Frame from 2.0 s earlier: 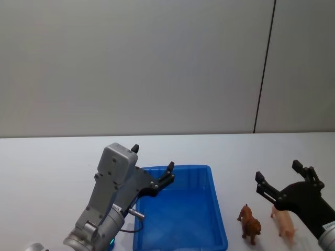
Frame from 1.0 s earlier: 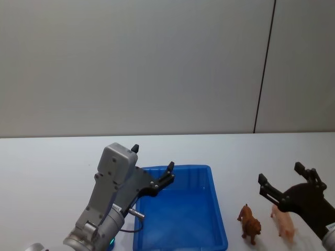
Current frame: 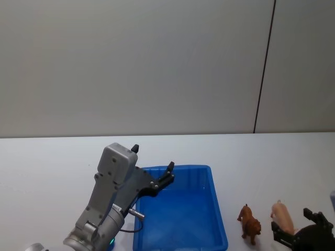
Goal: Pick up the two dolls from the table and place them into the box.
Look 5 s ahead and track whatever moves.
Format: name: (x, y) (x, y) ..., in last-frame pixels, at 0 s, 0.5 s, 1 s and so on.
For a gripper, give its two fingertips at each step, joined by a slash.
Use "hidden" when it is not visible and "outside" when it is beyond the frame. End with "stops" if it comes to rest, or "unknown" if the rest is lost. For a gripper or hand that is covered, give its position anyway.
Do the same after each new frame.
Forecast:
pink toy pig: (283, 221) (283, 221) (282, 209) (281, 196) (255, 167) (211, 169) (161, 213) stops
robot's right gripper: (273, 225)/(303, 212) (274, 231)/(301, 220) (278, 228)/(292, 223) (276, 204)/(287, 200) (252, 175)/(262, 169) (213, 171)/(222, 164) (178, 185)/(195, 168) (190, 181)/(214, 161) (215, 190)/(240, 173) (231, 212)/(257, 196) (236, 223)/(256, 211)

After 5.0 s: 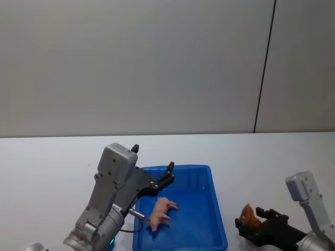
brown toy lion: (251, 222) (251, 217) (248, 195) (222, 168) (198, 208) (188, 232) stops
robot's left gripper: (136, 147)/(169, 164) (136, 147)/(169, 164) (136, 147)/(169, 164) (136, 147)/(169, 164) (136, 147)/(169, 164) (136, 147)/(169, 164) (134, 148)/(168, 165) (109, 168)/(143, 183) (83, 197)/(118, 209) (80, 214)/(114, 226) (84, 227)/(116, 238)
robot's right gripper: (236, 223)/(256, 211) (237, 221)/(253, 211) (233, 198)/(250, 187) (208, 167)/(225, 155) (180, 178)/(203, 160) (192, 179)/(216, 162) (219, 184)/(243, 166) (228, 185)/(252, 167) (230, 186)/(254, 168) stops

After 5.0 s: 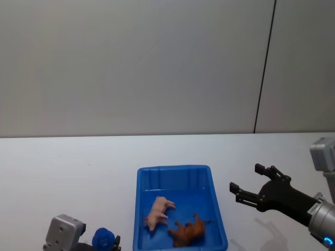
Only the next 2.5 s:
round blue toy: (104, 240) (104, 240) (105, 237) (103, 208) (130, 174) (166, 212)
robot's left gripper: (84, 227)/(116, 238) (92, 230)/(118, 241) (100, 232)/(115, 239) (98, 202)/(110, 209) (125, 168)/(135, 175) (156, 157)/(180, 173)

